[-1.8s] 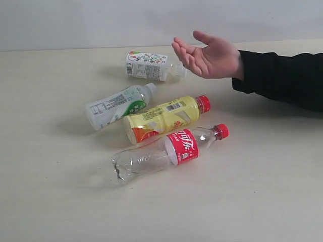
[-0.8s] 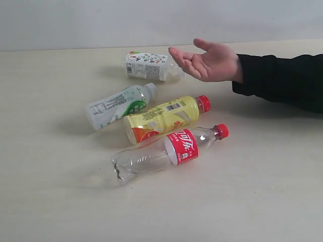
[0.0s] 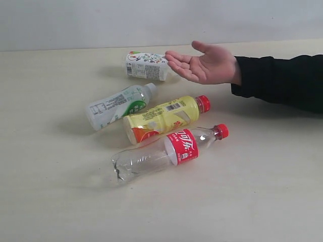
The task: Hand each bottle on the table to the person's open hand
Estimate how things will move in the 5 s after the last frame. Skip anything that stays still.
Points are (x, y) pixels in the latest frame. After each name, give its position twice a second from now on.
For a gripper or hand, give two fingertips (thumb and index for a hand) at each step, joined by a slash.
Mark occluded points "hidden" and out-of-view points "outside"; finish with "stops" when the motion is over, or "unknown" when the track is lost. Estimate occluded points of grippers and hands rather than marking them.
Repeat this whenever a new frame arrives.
clear cola bottle with red label: (169, 153) (169, 153) (169, 153) (169, 153) (169, 154) (169, 155) (170, 156) (171, 157) (191, 135) (220, 73) (214, 25)
person's hand: (192, 43)/(166, 52) (194, 43)/(167, 51) (194, 45)/(168, 52) (193, 46)/(168, 53) (193, 47)/(168, 54) (193, 47)/(168, 54) (193, 47)/(168, 54) (193, 48)/(169, 55) (193, 49)/(169, 56) (194, 50)/(168, 57) (196, 49)/(169, 56)
robot's left gripper: outside (58, 78)/(59, 78) (148, 119)/(166, 143) (148, 136)/(162, 166) (148, 142)/(161, 172) (145, 154)/(158, 184) (145, 164)/(158, 193) (147, 168)/(156, 187) (160, 161)/(171, 181) (197, 105)/(217, 120) (213, 21)/(242, 19)

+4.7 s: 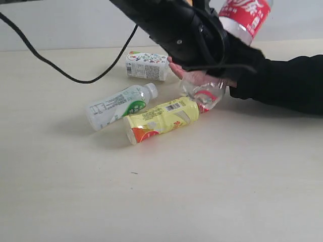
clear cola bottle with red label: (230, 43) (204, 13) (211, 29) (193, 49) (198, 55) (201, 52) (225, 48) (314, 38) hidden hidden hidden
person's hand: (194, 50)/(168, 58) (197, 48)/(170, 54) (199, 50)/(171, 54) (208, 46)/(175, 59) (210, 47)/(179, 57) (212, 47)/(183, 49) (232, 36)/(204, 36) (305, 3)/(285, 3) outside (317, 30)/(304, 42) (196, 24)/(179, 25)
robot's left gripper: (213, 74)/(238, 84) (205, 25)/(231, 17) (218, 52)/(239, 38) (203, 70)/(219, 56) (197, 74)/(226, 50) (199, 68)/(231, 46) (185, 71)/(218, 59) (162, 75)/(193, 81) (170, 81)/(194, 106) (164, 83)/(183, 110) (163, 100)/(179, 128)

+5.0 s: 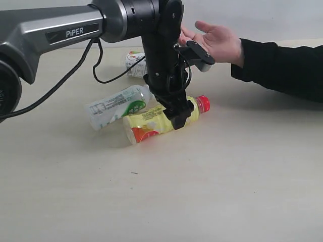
yellow bottle with red cap: (166, 118) (166, 120) (167, 123) (168, 124) (167, 123) (167, 123) (167, 123) (167, 122) (168, 117) (177, 92) (192, 62)
person's hand: (196, 24)/(179, 25) (194, 33)/(177, 40) (192, 41)/(175, 53) (192, 43)/(174, 55) (192, 45)/(173, 56) (192, 45)/(173, 56) (191, 44)/(172, 56) (191, 45)/(171, 56) (191, 47)/(170, 57) (193, 45)/(169, 57) (196, 45)/(167, 59)
robot's left gripper: (163, 100)/(179, 128) (162, 109)/(176, 136) (161, 113)/(175, 140) (163, 111)/(178, 137) (163, 112)/(179, 139) (163, 112)/(179, 139) (162, 116)/(178, 143) (164, 119)/(176, 140) (163, 115)/(176, 136) (167, 96)/(183, 117) (181, 68)/(210, 73)

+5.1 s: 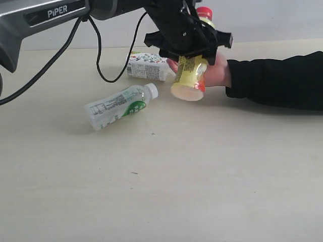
yellow bottle with red cap: (195, 57) (200, 44) (203, 43) (204, 48) (201, 60) (199, 72) (197, 72) (198, 72) (218, 67) (240, 61) hidden
person's hand: (197, 45)/(167, 59) (199, 46)/(168, 51) (200, 46)/(168, 51) (204, 46)/(166, 54) (206, 49)/(170, 58) (208, 52)/(175, 63) (208, 54)/(178, 61) (208, 55)/(180, 59) (229, 48)/(196, 50) (252, 40)/(213, 41) outside
robot's left gripper: (184, 62)/(214, 65) (190, 43)/(219, 29) (204, 52)/(228, 32) (200, 56)/(225, 40) (195, 79)/(218, 65) (193, 81)/(223, 61) (192, 83)/(226, 61) (187, 84)/(222, 66) (180, 80)/(216, 69) (159, 62)/(194, 63) (129, 44)/(164, 56)

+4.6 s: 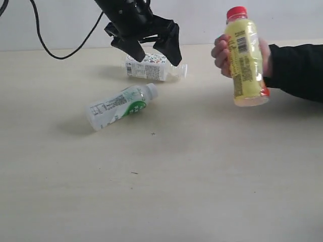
person's hand: (258, 38)/(218, 39) outside outside (276, 75)/(258, 89) (196, 50)/(168, 56) (189, 57)/(162, 61) (190, 57)/(165, 62) (190, 59)/(167, 65) (190, 62)/(168, 70) stops
robot's left gripper: (145, 60)/(179, 66) (124, 34)/(159, 47) (111, 38)/(141, 60) (107, 65)/(128, 92) (114, 80)/(133, 106) (113, 89)/(129, 116) (113, 93)/(129, 120) (113, 103)/(128, 130) (113, 103)/(128, 130) (115, 107)/(125, 125) (115, 108)/(124, 124)

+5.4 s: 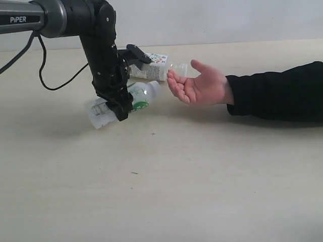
white bottle with green label: (122, 104) (118, 82) (124, 74) (182, 57) (211, 57) (208, 63) (195, 67) (193, 72) (192, 74) (202, 71) (247, 50)
person's hand: (191, 62)/(169, 71) (191, 61)/(165, 72) (190, 62)/(162, 74) (192, 62)/(162, 72) (194, 62)/(163, 71) (199, 63)/(164, 70) (206, 64)/(162, 74) (206, 67)/(161, 77) (204, 69)/(167, 75) (215, 66)/(181, 69) (261, 44)/(222, 53)
robot's left gripper: (114, 104)/(123, 121) (108, 85)/(124, 100) (111, 76)/(134, 87) (176, 58)/(208, 53) (202, 70)/(231, 61) (201, 75)/(229, 68) (187, 79)/(214, 72) (188, 87)/(213, 79) (183, 91)/(225, 78) (176, 73)/(221, 68) (147, 47)/(190, 59)

